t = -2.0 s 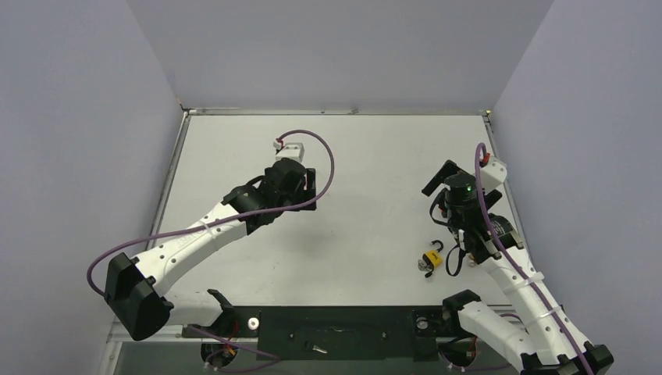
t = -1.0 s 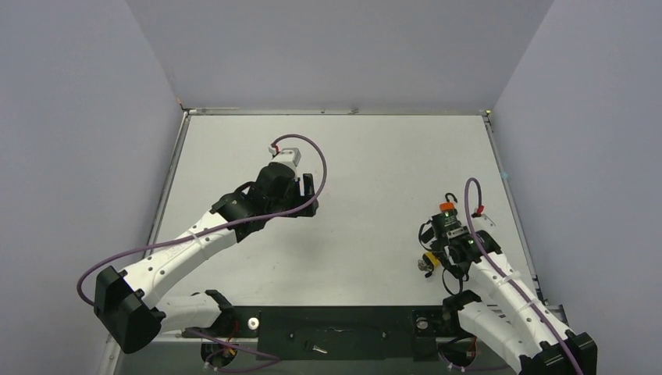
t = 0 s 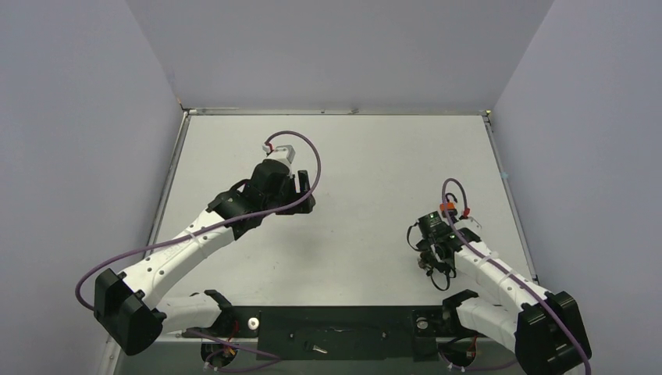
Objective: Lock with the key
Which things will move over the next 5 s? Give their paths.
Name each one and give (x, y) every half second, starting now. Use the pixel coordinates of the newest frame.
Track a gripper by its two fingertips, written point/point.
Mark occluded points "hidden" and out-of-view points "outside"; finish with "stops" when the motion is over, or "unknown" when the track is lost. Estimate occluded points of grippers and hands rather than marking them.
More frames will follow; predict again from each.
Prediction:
yellow padlock: hidden (365, 206) (348, 213) (338, 215) (342, 214) (343, 215) (342, 214) (343, 213) (343, 178) (334, 135) (329, 121)
silver keys on ring: (423, 265) (380, 239) (361, 236) hidden (362, 236) hidden hidden (362, 237) hidden (353, 137) (353, 131)
robot's left gripper: (289, 201)/(313, 201) (304, 199)/(323, 198) (320, 196)/(332, 196) (328, 198)/(334, 199) (328, 205)/(334, 205) (329, 207)/(333, 207) (330, 208)/(333, 208) (331, 209)/(333, 209) (328, 176)/(330, 176) (312, 127)/(313, 127) (308, 118)/(308, 118)
robot's right gripper: (426, 250)/(437, 261) (367, 208)/(382, 209) (346, 216)/(359, 209) (338, 218)/(350, 207) (344, 219)/(356, 207) (346, 219)/(358, 207) (345, 219)/(357, 206) (345, 219)/(356, 206) (348, 191)/(376, 166) (351, 127)/(369, 102) (331, 135)/(341, 114)

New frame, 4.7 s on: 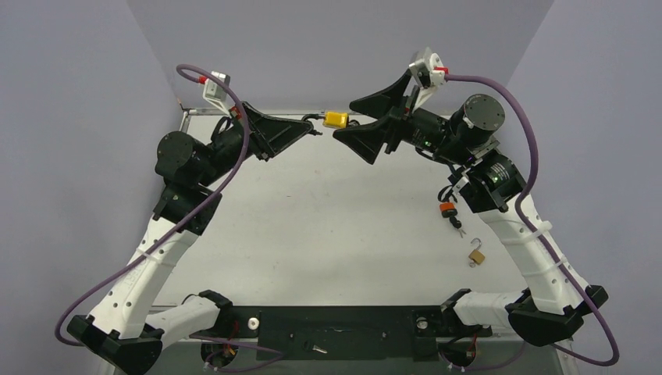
yellow padlock: (330, 120) (328, 122) (327, 125) (328, 129) (328, 143) (329, 157) (329, 162) (329, 166) (331, 167) (336, 164) (339, 158)
silver keys on ring: (354, 131) (353, 131) (353, 135) (351, 148) (352, 165) (353, 178) (354, 184) (354, 187) (355, 187) (362, 185) (368, 180)
robot's left gripper: (310, 122)/(311, 122) (307, 118)/(307, 118) (307, 123)/(307, 124) (308, 126)/(308, 127) (309, 133)/(310, 134) (310, 156)/(312, 158) (311, 165)/(313, 168) (310, 165)/(313, 168) (312, 167)/(313, 168) (323, 167)/(324, 169) (327, 162)/(327, 163)
robot's right gripper: (334, 132)/(349, 104) (327, 139)/(334, 122) (324, 141)/(328, 126) (327, 137)/(330, 126) (328, 142)/(331, 134) (330, 160)/(333, 153) (329, 166)/(332, 159) (330, 169)/(333, 163) (330, 172)/(332, 165) (333, 168)/(336, 161) (333, 161)/(337, 152)

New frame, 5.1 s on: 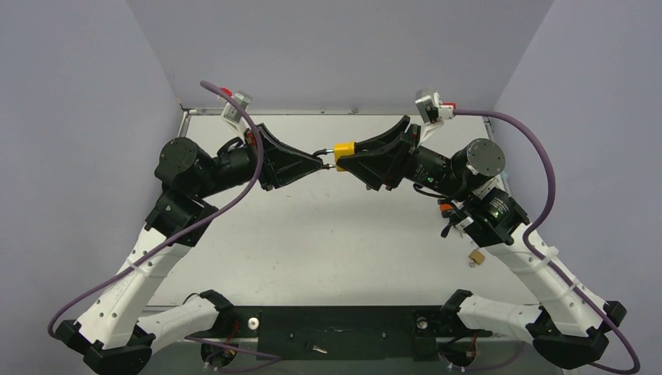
yellow padlock: (339, 157) (332, 163) (327, 168) (326, 171) (327, 169) (323, 163) (323, 172) (323, 176) (322, 175) (327, 166) (335, 171)
silver keys on ring: (368, 179) (358, 183) (351, 185) (350, 188) (350, 185) (346, 174) (345, 183) (347, 186) (353, 177) (364, 164) (367, 166)
robot's left gripper: (327, 162)/(327, 163) (323, 168)/(324, 170) (322, 170)/(323, 172) (322, 175)/(323, 178) (323, 175)/(324, 177) (314, 163)/(315, 164) (316, 175)/(317, 176) (316, 178)/(317, 179) (315, 177)/(316, 179) (317, 166)/(318, 166) (329, 186)/(331, 185)
robot's right gripper: (333, 160)/(337, 152) (323, 167)/(327, 159) (321, 169)/(324, 160) (321, 175)/(323, 167) (327, 174)/(329, 166) (348, 166)/(355, 152) (346, 173)/(349, 162) (341, 175)/(344, 167) (349, 167)/(349, 165) (367, 152)/(368, 152) (371, 162)/(373, 162)

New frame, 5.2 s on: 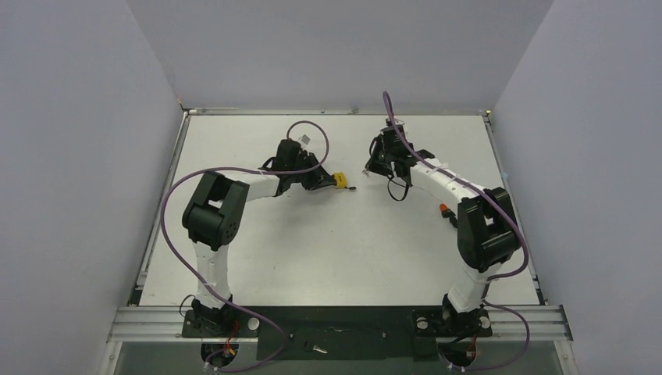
silver keys on ring: (366, 172) (358, 191) (356, 196) stops
orange padlock with black keys: (448, 208) hidden (448, 208) (448, 208) hidden (431, 202) (426, 199) (427, 198) (403, 191) (361, 191) (345, 214)
robot's left gripper: (333, 183)/(335, 181) (310, 189)/(320, 183) (308, 183)/(321, 179) (312, 201)/(325, 197) (312, 202)/(324, 199) (310, 201)/(322, 198) (307, 200)/(320, 197) (306, 199)/(318, 196) (308, 188)/(320, 188) (315, 163)/(320, 179) (328, 169)/(323, 187)
robot's right gripper: (366, 167)/(368, 168) (348, 176)/(364, 179) (402, 169)/(423, 179) (448, 202)/(472, 218) (425, 202)/(450, 212) (424, 196)/(448, 206) (421, 198)/(438, 206) (424, 197)/(439, 206) (395, 195)/(408, 199) (354, 194)/(360, 196) (348, 221)/(346, 218)

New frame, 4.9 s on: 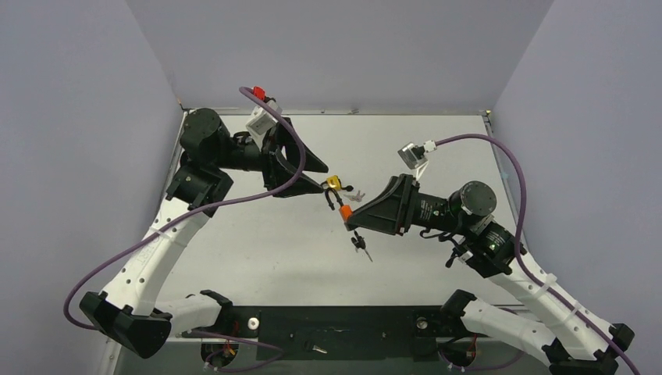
orange padlock with black keys: (345, 213) (340, 217) (340, 218) (341, 219) (341, 220) (343, 222) (344, 215) (342, 181) (333, 148) stops
robot's left gripper: (328, 168)/(324, 186) (324, 188)/(319, 203) (327, 194)/(322, 207) (330, 197)/(326, 205) (332, 200)/(330, 205) (331, 205)/(330, 209) (331, 206)/(330, 208) (326, 174)/(327, 176) (311, 140)/(311, 141) stops
robot's right gripper: (348, 218)/(346, 216) (341, 223)/(342, 218) (340, 225)/(342, 220) (341, 227)/(344, 221) (340, 228)/(343, 221) (344, 228)/(348, 220) (345, 228)/(349, 219) (345, 192)/(363, 176) (352, 150)/(365, 126) (332, 157)/(339, 134) (331, 153)/(336, 139)

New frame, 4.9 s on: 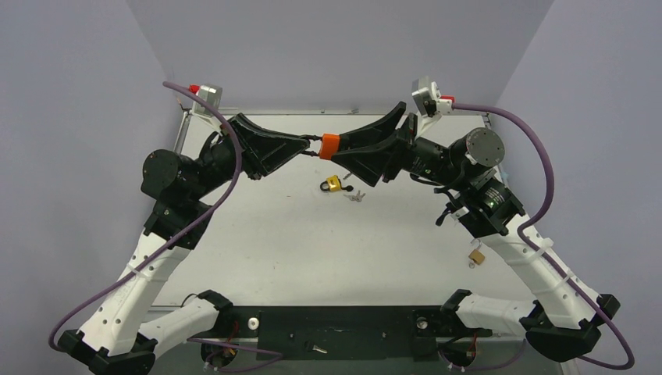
orange padlock with black keys: (330, 146) (330, 145) (332, 154) (338, 164) (336, 169) (334, 173) (337, 173) (341, 169) (343, 160) (342, 159) (331, 163)
robot's left gripper: (307, 138)/(307, 139) (306, 138)/(306, 139) (307, 141)/(307, 143) (311, 159)/(313, 163) (310, 163)/(311, 169) (310, 169)/(311, 171) (320, 170)/(320, 173) (327, 166)/(327, 169) (331, 158)/(332, 161) (330, 156)/(331, 158) (309, 156)/(310, 157)
robot's right gripper: (331, 155)/(337, 138) (326, 154)/(330, 141) (327, 157)/(329, 150) (336, 170)/(338, 163) (334, 175)/(336, 168) (332, 180)/(333, 174) (331, 180)/(333, 172) (333, 174)/(335, 166) (334, 165)/(337, 157) (334, 164)/(337, 154) (350, 181)/(359, 165)

